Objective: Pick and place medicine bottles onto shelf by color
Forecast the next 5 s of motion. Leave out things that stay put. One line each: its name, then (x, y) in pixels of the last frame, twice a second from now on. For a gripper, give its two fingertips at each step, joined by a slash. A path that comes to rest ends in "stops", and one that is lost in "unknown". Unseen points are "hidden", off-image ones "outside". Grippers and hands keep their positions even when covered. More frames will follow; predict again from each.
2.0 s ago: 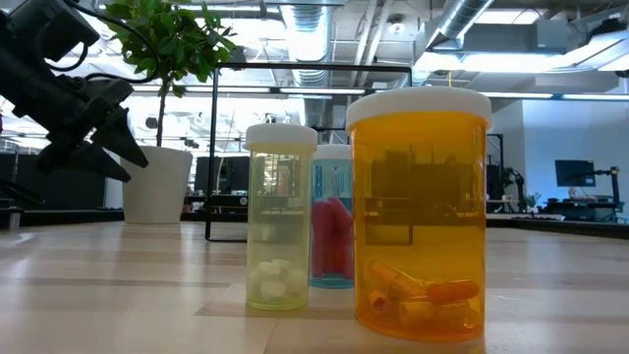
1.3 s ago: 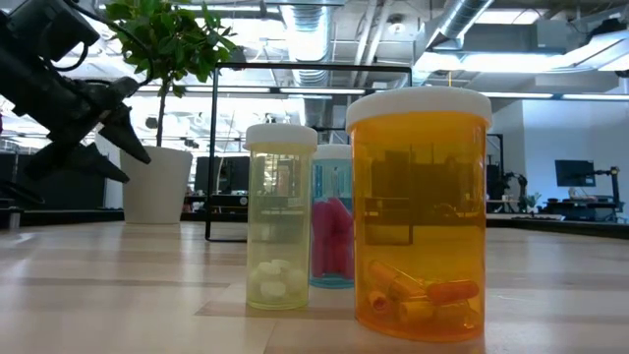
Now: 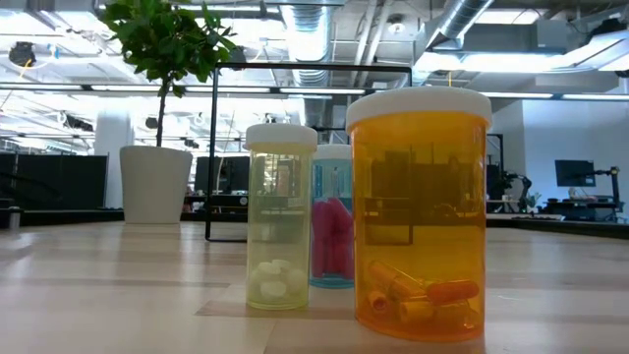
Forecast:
small pink pill bottle: hidden hidden hidden hidden hidden hidden hidden (168, 87) (211, 119) (253, 150) (279, 170)
robot's left gripper: outside outside outside outside outside outside (37, 88)/(48, 79) (187, 82)/(197, 77) (231, 128)/(237, 126) (266, 158)/(272, 156) (272, 162)/(278, 160)
robot's right gripper: outside outside outside outside outside outside outside outside outside/(385, 11) (394, 26)/(405, 29) (413, 58)/(422, 62)

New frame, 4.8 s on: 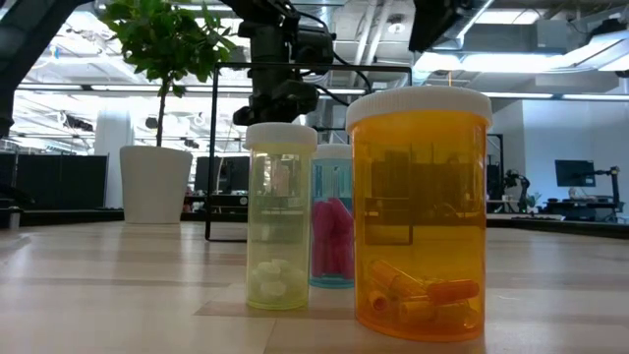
robot's left gripper: (272, 162)/(278, 160) (277, 162)/(284, 160) (269, 169)/(276, 168) (275, 178)/(282, 177) (277, 174)/(288, 172) (271, 131)/(281, 128) (253, 49)/(264, 40) outside outside outside outside
robot's right gripper: (411, 56)/(421, 56) (414, 58)/(422, 66) (411, 71)/(419, 78) (408, 71)/(416, 78) (409, 71)/(417, 78) (408, 71)/(417, 79) (418, 39)/(420, 57) outside outside outside outside

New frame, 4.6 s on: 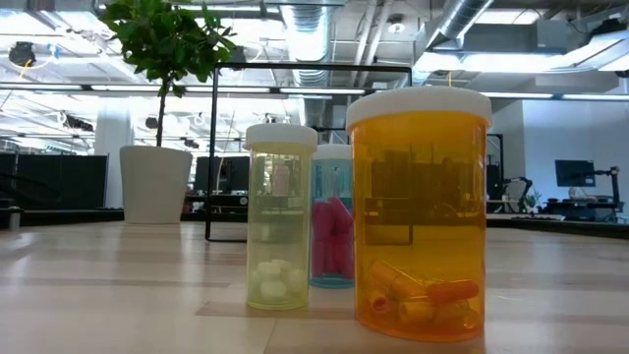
blue bottle with pink pills: hidden hidden hidden (144, 88) (207, 122) (245, 152) (253, 171) (256, 173) (260, 174) (265, 174) (259, 174)
robot's left gripper: outside outside outside (114, 83)/(131, 81) (214, 118)/(225, 115) (238, 150)/(249, 147) (251, 169)/(262, 166) (249, 172)/(260, 169) (251, 172)/(262, 169) (260, 171)/(271, 168) (251, 172)/(262, 169)
robot's right gripper: outside outside outside outside outside/(564, 33) (560, 13)/(538, 46) stops

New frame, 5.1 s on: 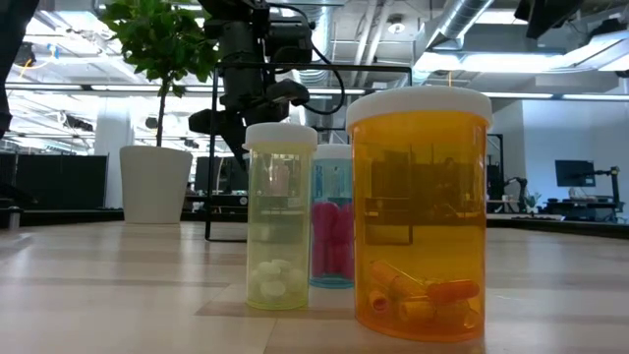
blue bottle with pink pills: (258, 174) (258, 174) (266, 174) (267, 174) stops
robot's left gripper: (250, 172)/(261, 169) (249, 172)/(262, 169) (262, 171)/(278, 166) (257, 172)/(273, 168) (269, 170)/(286, 164) (252, 172)/(269, 168) (270, 163)/(287, 155) (268, 164)/(285, 157) (272, 139)/(288, 133) (325, 9)/outside outside
robot's right gripper: (557, 11)/(536, 45) (554, 8)/(533, 43) (554, 8)/(533, 42) (554, 8)/(533, 42) (554, 8)/(533, 42) (554, 7)/(534, 42) (553, 6)/(533, 42) (554, 6)/(534, 41) (553, 6)/(533, 41) (556, 6)/(535, 41) outside

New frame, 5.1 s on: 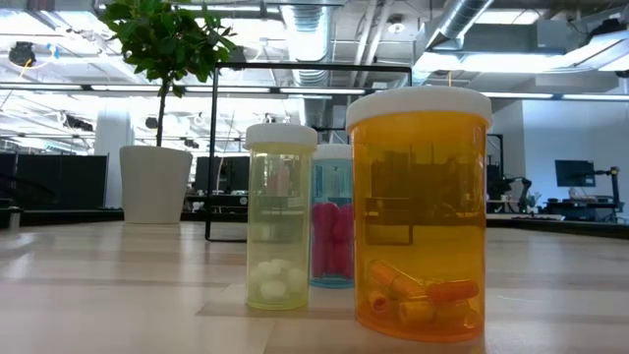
robot's right gripper: outside outside outside outside outside outside outside outside/(615, 86) (464, 77)/(465, 78) (421, 120)/(426, 124) (398, 123)/(406, 129)

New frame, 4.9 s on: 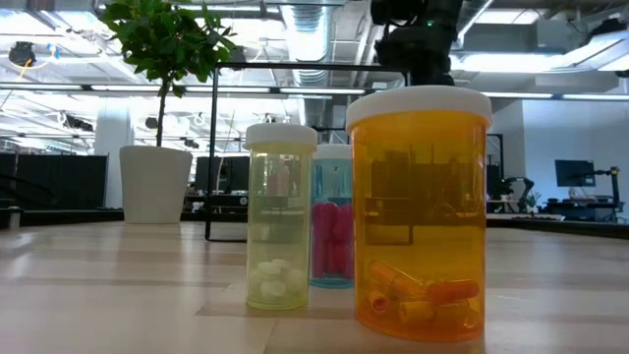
robot's right gripper: (407, 122)/(413, 127) (368, 133)/(378, 140) (345, 153)/(357, 159) (344, 177)/(356, 180) (348, 169)/(364, 175) (381, 85)/(391, 101) outside/(513, 20) outside/(611, 16) outside outside outside

